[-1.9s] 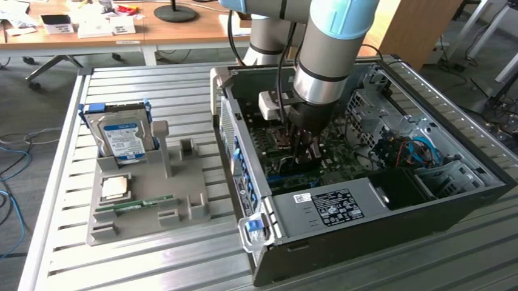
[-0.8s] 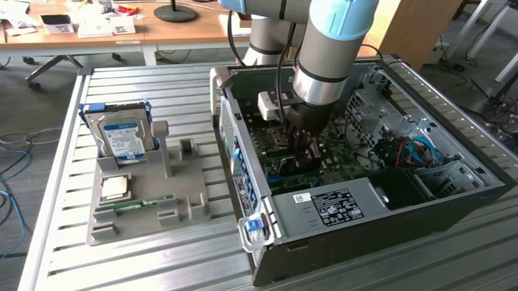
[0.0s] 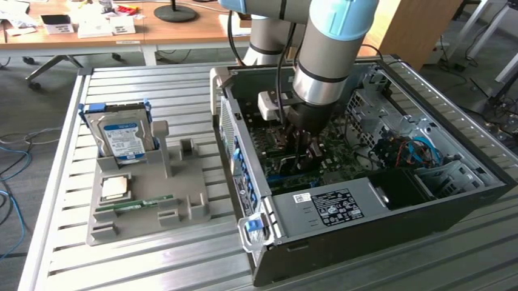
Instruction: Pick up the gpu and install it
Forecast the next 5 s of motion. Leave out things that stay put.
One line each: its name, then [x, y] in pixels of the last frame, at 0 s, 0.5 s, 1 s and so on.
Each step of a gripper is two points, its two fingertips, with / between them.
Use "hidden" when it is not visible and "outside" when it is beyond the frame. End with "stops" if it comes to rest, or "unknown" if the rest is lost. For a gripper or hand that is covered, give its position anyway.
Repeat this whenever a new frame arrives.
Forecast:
gripper: [289, 154]/[297, 172] [289, 152]/[297, 171] [290, 148]/[298, 167] [292, 142]/[300, 161] [294, 136]/[302, 154] [295, 131]/[304, 150] [296, 129]/[305, 147] stops

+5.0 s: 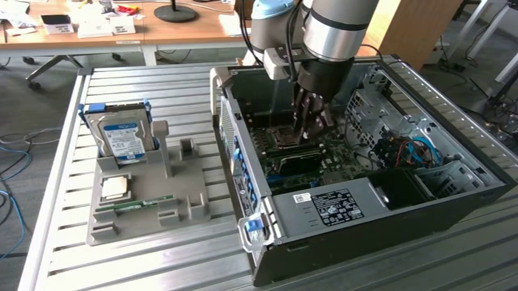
gripper: [297, 132]/[303, 145] [299, 137]/[301, 141] [300, 139]/[300, 139] [300, 139]/[300, 139] [300, 139]/[300, 139] [299, 140]/[299, 140] [299, 141]/[299, 141] stops

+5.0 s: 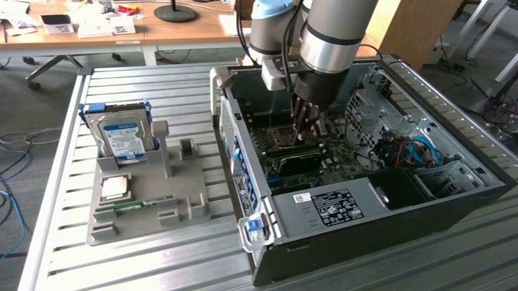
gripper: [297, 144]/[297, 145] [296, 146]/[296, 147] [295, 149]/[295, 149] [295, 150]/[295, 151] [295, 150]/[295, 151] [294, 152]/[294, 152] stops

